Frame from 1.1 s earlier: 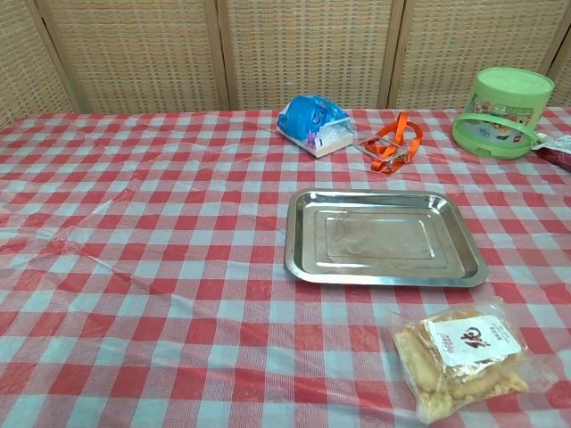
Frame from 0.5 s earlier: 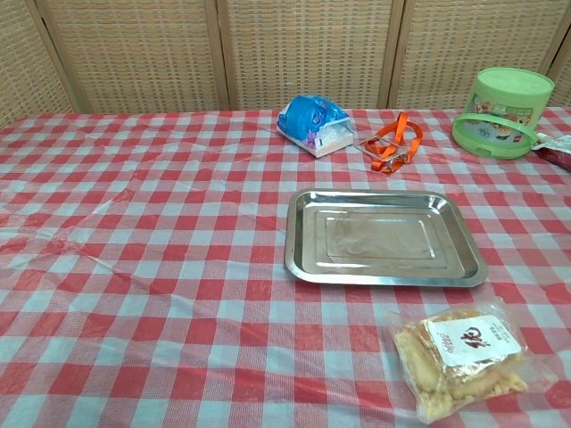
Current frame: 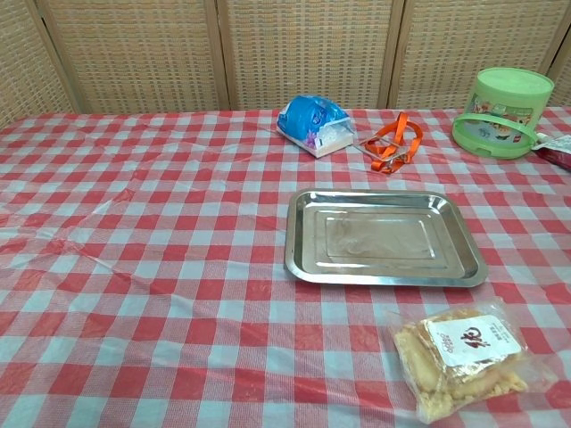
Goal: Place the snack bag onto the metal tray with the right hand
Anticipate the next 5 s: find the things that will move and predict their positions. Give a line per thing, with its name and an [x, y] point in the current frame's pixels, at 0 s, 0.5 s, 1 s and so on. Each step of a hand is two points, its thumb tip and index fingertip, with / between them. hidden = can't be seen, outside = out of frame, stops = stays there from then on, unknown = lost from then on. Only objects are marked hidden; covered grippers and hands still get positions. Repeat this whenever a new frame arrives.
clear snack bag with white label: [463, 359] [463, 359] [463, 359] [460, 361] [460, 363] [461, 365] [470, 385] [473, 277] [421, 216] [370, 199] [371, 213]
robot hand: outside [569, 281]/[530, 166] [540, 361]/[443, 250] [523, 385]/[419, 278] [512, 391]/[420, 309] [498, 389]/[421, 321] [507, 415]/[434, 341] [505, 302]/[443, 236] [448, 236]/[401, 179] [389, 211]/[352, 159] [394, 206]/[351, 143]

